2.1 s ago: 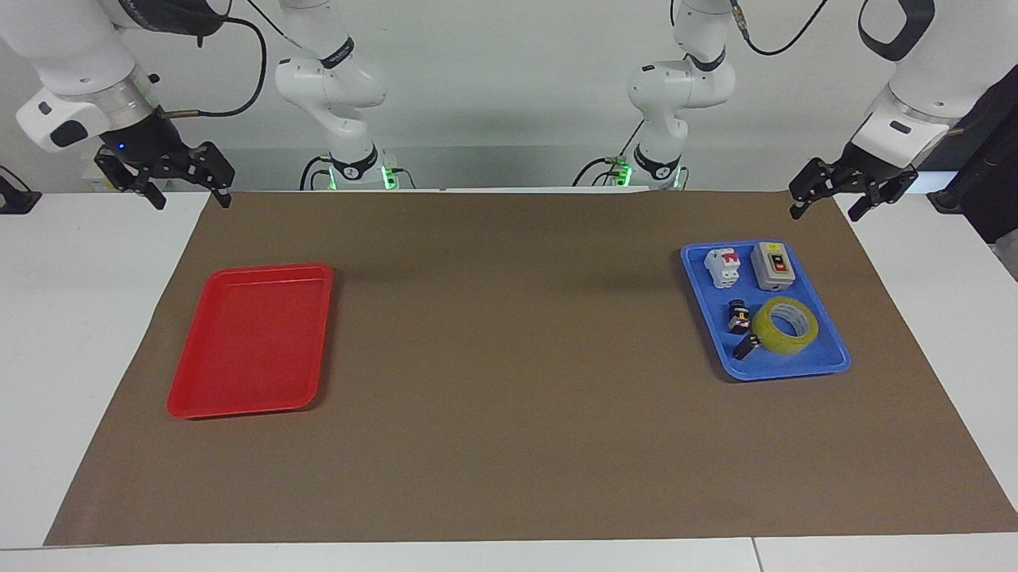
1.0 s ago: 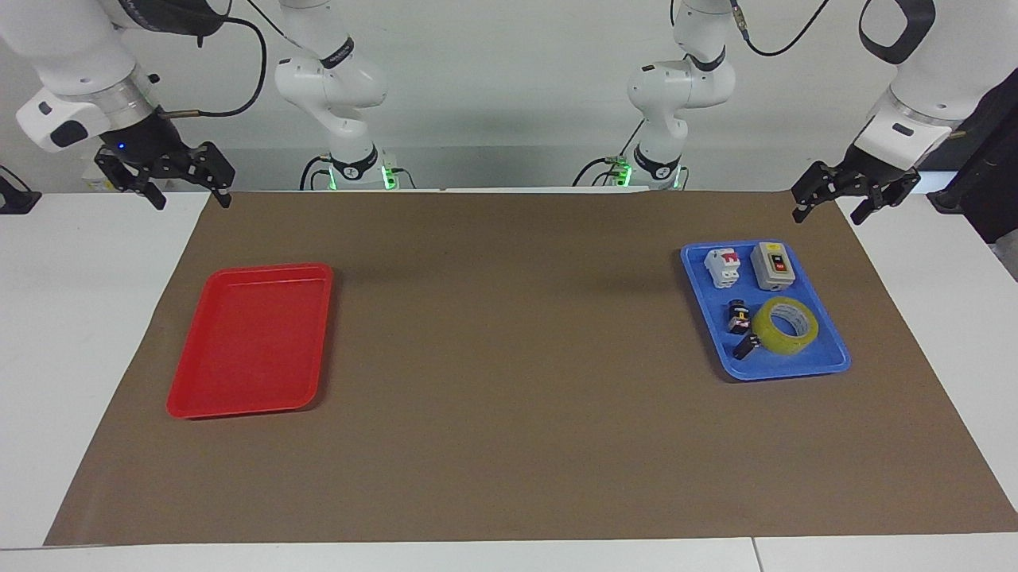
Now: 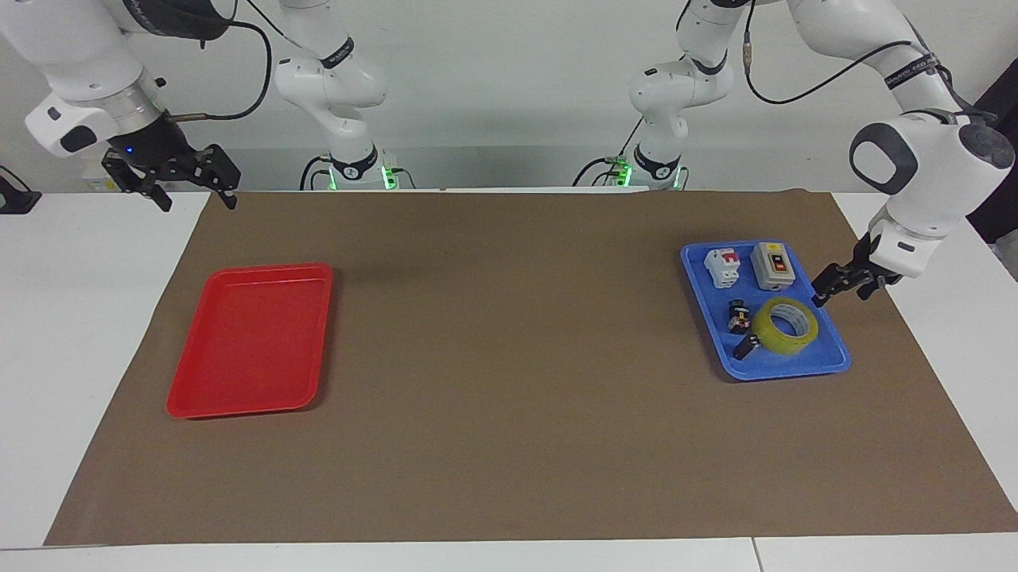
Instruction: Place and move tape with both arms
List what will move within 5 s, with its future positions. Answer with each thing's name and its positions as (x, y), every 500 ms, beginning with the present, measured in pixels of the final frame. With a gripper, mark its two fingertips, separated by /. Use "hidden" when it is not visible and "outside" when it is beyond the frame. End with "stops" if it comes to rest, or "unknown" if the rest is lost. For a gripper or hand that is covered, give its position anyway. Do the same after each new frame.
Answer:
yellow tape roll: (784, 326) (784, 326) (783, 324) (789, 309) (790, 286) (678, 307) (569, 314) (515, 317) stops
robot's left gripper: (822, 303)/(864, 295) (803, 323)/(840, 314) (785, 327)/(817, 318) (799, 311)/(807, 309) (824, 277)/(834, 275) (694, 311)/(704, 309) (587, 315)/(597, 312) (529, 321)/(539, 319) (523, 320)/(535, 318) (557, 298)/(601, 290) (666, 289)/(714, 283)
robot's right gripper: (169, 206)/(230, 204) (180, 209)/(241, 206) (185, 209)/(246, 206) (188, 209)/(249, 206) (189, 209)/(249, 205) (192, 210)/(252, 206) (194, 209)/(254, 205) (196, 210)/(255, 206) (201, 212)/(261, 208) (253, 217)/(312, 212) (439, 245)/(491, 241)

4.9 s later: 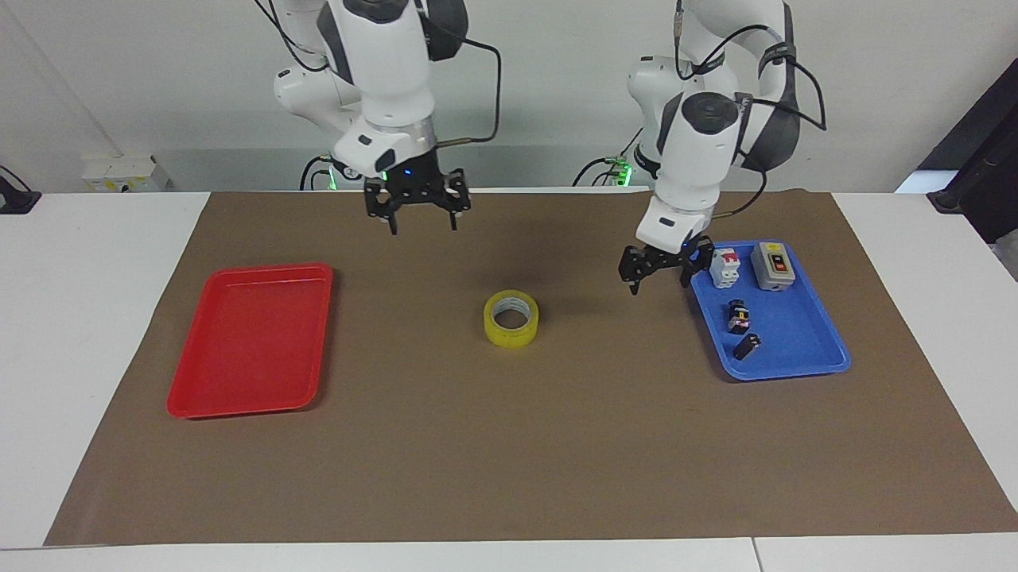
yellow tape roll: (511, 319) (511, 319) (511, 319) (511, 320) (481, 318) (366, 309) (266, 308) stops
robot's left gripper: (639, 292)/(685, 285) (737, 270)/(787, 264) (812, 224)/(864, 221) (803, 215)/(855, 212) (796, 215)/(848, 213) stops
robot's right gripper: (397, 230)/(452, 226) (471, 291)/(519, 288) (468, 320)/(510, 318) (477, 325)/(501, 324) (472, 322)/(482, 321) (315, 307)/(326, 305) (222, 324)/(233, 321) (231, 322)/(242, 319) (214, 318)/(247, 310) (183, 275)/(238, 269) (162, 222)/(224, 221)

